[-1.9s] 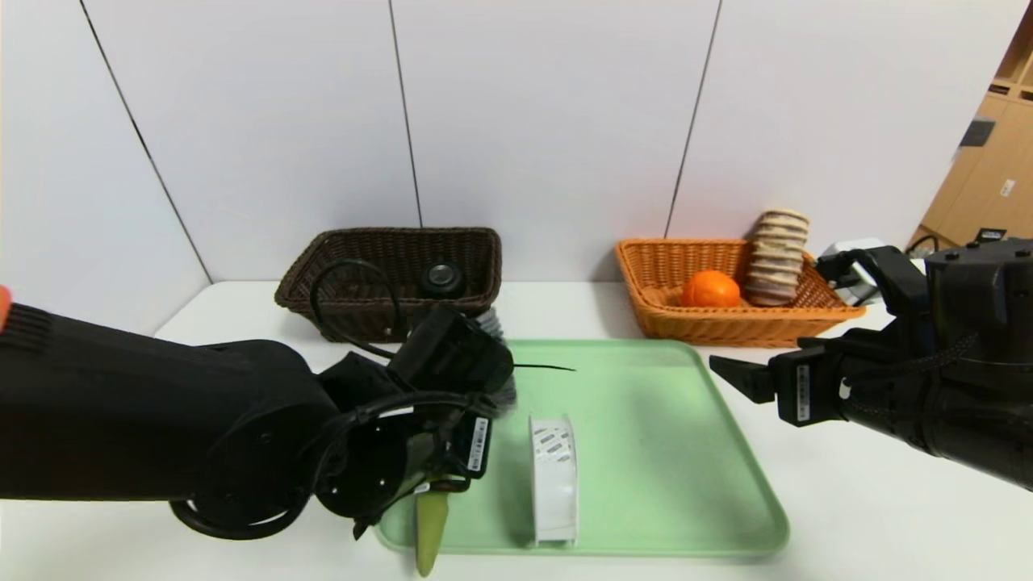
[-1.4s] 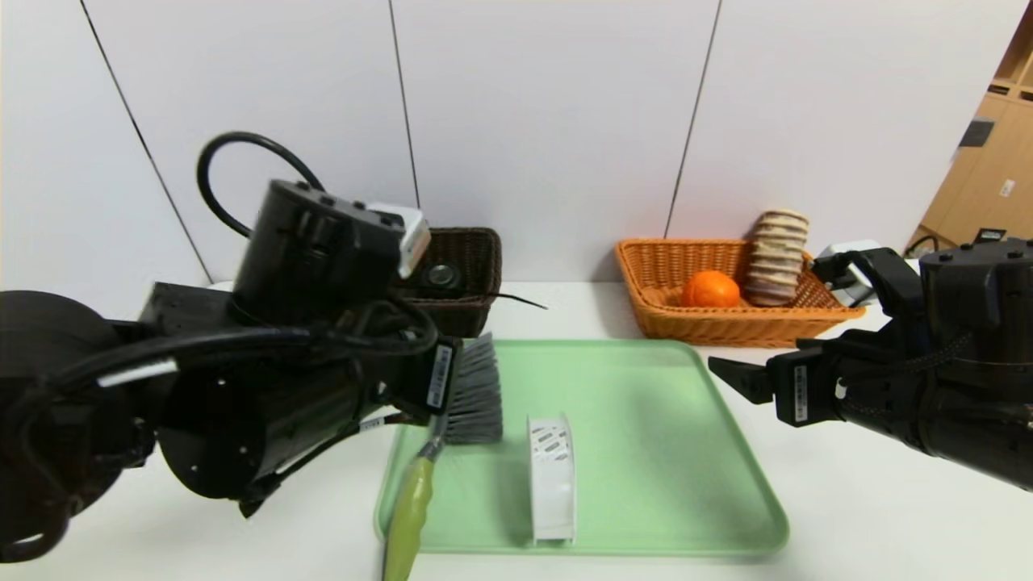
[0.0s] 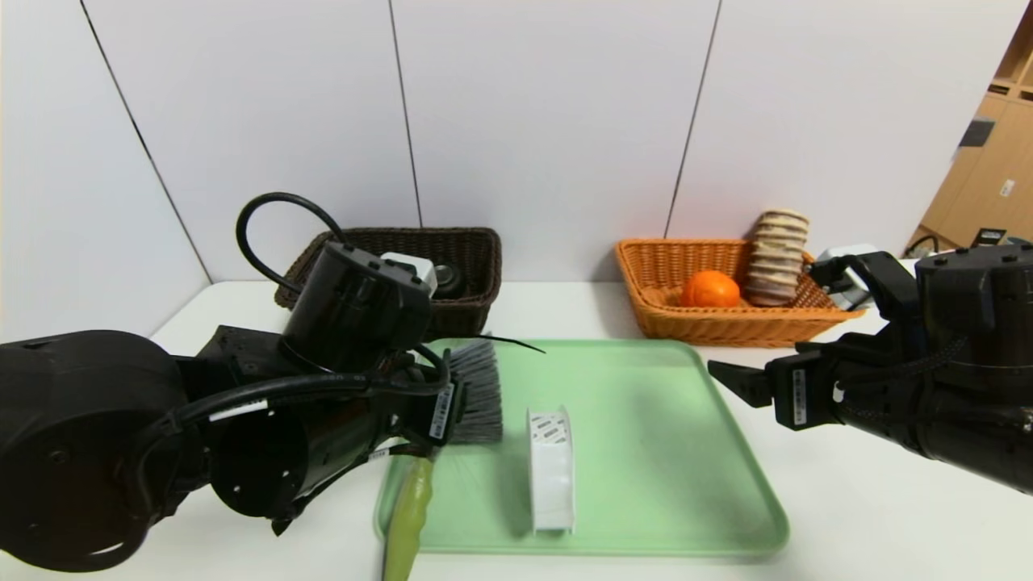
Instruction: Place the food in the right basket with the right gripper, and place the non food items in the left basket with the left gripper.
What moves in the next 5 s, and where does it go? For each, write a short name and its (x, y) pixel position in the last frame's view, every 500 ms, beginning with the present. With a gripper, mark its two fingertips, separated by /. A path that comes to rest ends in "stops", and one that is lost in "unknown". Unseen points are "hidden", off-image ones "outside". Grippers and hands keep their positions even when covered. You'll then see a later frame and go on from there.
left gripper: (387, 420)/(462, 429) (392, 436)/(465, 450) (397, 453)/(468, 471) (400, 455)/(472, 476) (403, 445)/(475, 470) (397, 437)/(465, 460) (397, 437)/(467, 460) (400, 442)/(467, 464) (403, 446)/(468, 468) (412, 449)/(460, 465) (422, 451)/(450, 461)

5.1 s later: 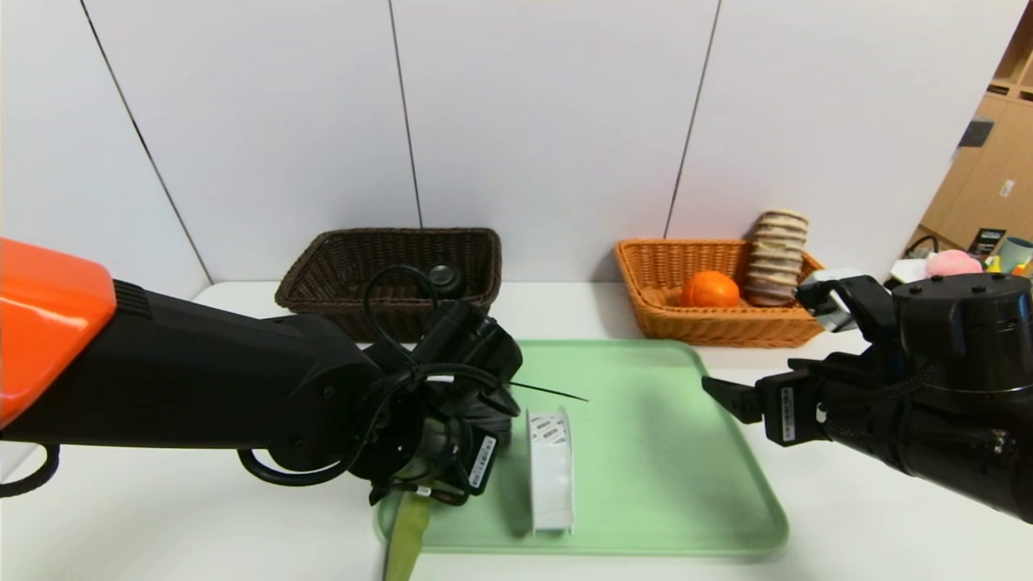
green-handled brush: (447, 450) (453, 450) (449, 409) (417, 316) (349, 147) (344, 113) (345, 138) (347, 163) (349, 171) (351, 182) (335, 216)
left gripper: (424, 452)/(447, 460) (428, 451)/(447, 458) (421, 415)/(441, 421) (391, 333)/(410, 337) (336, 193)/(356, 192) (339, 176)/(358, 173) (340, 199)/(359, 197) (341, 223)/(360, 221) (343, 229)/(362, 228) (336, 234)/(374, 235) (324, 233)/(383, 231)

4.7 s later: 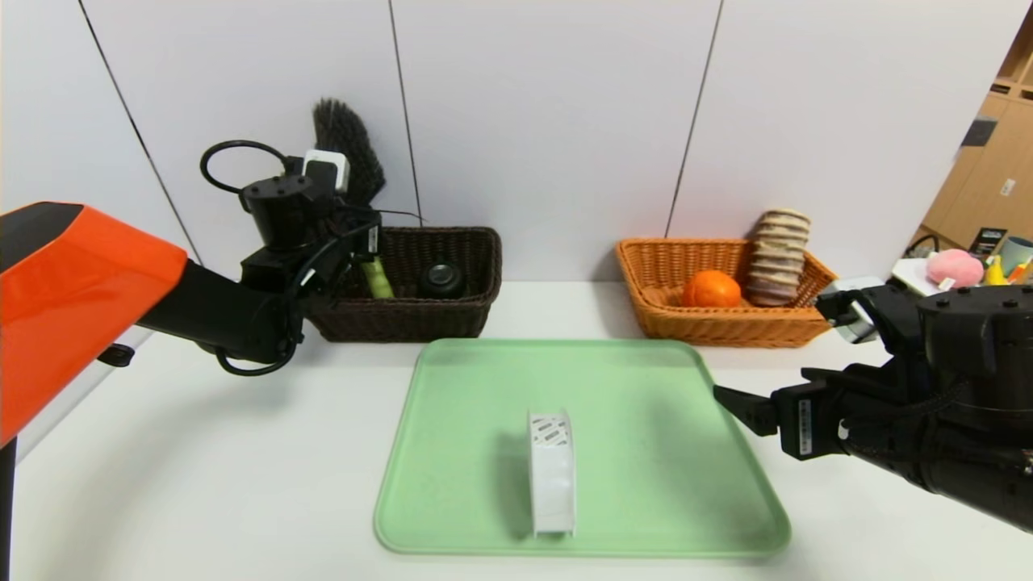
green-handled brush: (352, 189) (323, 236) stops
left gripper: (329, 237)/(383, 239) (319, 224)/(382, 221) (303, 155)/(370, 142) (373, 234)/(450, 231) (417, 330)/(495, 332) (479, 375)/(560, 385) (515, 407)/(593, 423) (517, 404)/(600, 419) (516, 391)/(609, 405) (517, 384)/(618, 404) (523, 434)/(610, 452)
right gripper: (713, 389)/(801, 370) (714, 389)/(801, 370) (717, 392)/(805, 373) (720, 388)/(809, 370) (729, 387)/(819, 371) (736, 399)/(826, 381) (738, 406)/(829, 386) (743, 403)/(834, 382) (751, 399)/(843, 376) (778, 403)/(873, 383) (775, 391)/(868, 371)

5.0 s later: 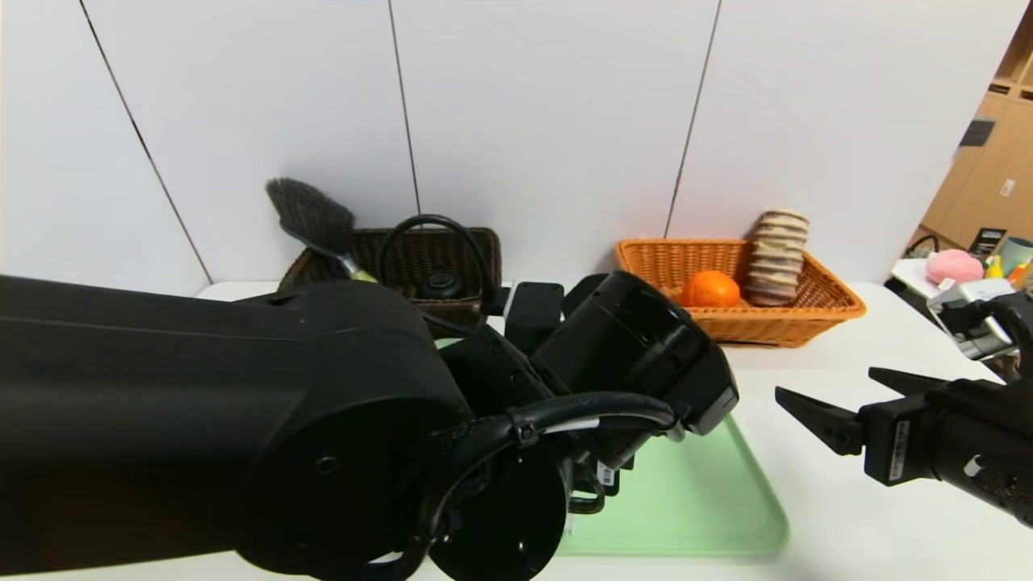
white tape roll: (552, 471) hidden hidden hidden hidden hidden (429, 224) (389, 178) (398, 220) (399, 247) (395, 263)
left gripper: (523, 434)/(610, 452) (522, 450)/(601, 466) (524, 463)/(591, 476) (530, 468)/(580, 477) (532, 464)/(577, 472) (497, 388)/(543, 392) (407, 224)/(454, 221) (368, 180)/(410, 175) (378, 221)/(418, 220) (380, 247)/(418, 247) (378, 262)/(413, 263)
right gripper: (775, 391)/(868, 371) (775, 397)/(867, 377) (776, 402)/(868, 382) (778, 405)/(870, 385) (778, 408)/(871, 387) (777, 408)/(871, 388) (773, 383)/(866, 364) (770, 345)/(863, 330) (775, 347)/(868, 333) (774, 355)/(868, 341) (771, 360)/(865, 347)

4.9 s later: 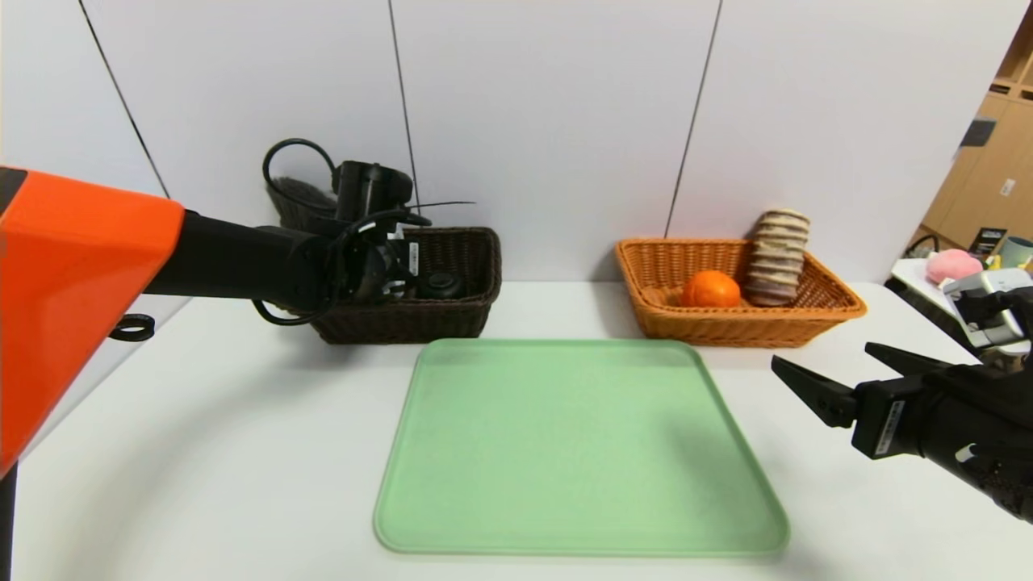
white tape roll: (395, 263) (395, 264) (395, 264) (400, 265) (407, 265) (415, 268) (424, 274) stops
left gripper: (378, 261)/(413, 263) (378, 262)/(413, 263) (378, 263)/(413, 263) (374, 258)/(418, 257) (367, 249)/(426, 248) (352, 228)/(417, 223) (331, 200)/(397, 189) (207, 245)/(277, 227) (73, 271)/(140, 245) outside outside
right gripper: (772, 360)/(865, 347) (771, 361)/(864, 348) (770, 363)/(864, 348) (771, 364)/(864, 349) (772, 364)/(866, 350) (776, 359)/(870, 345) (780, 349)/(875, 336) (864, 300)/(922, 279) (949, 311)/(1003, 296) (997, 342)/(1031, 328) outside

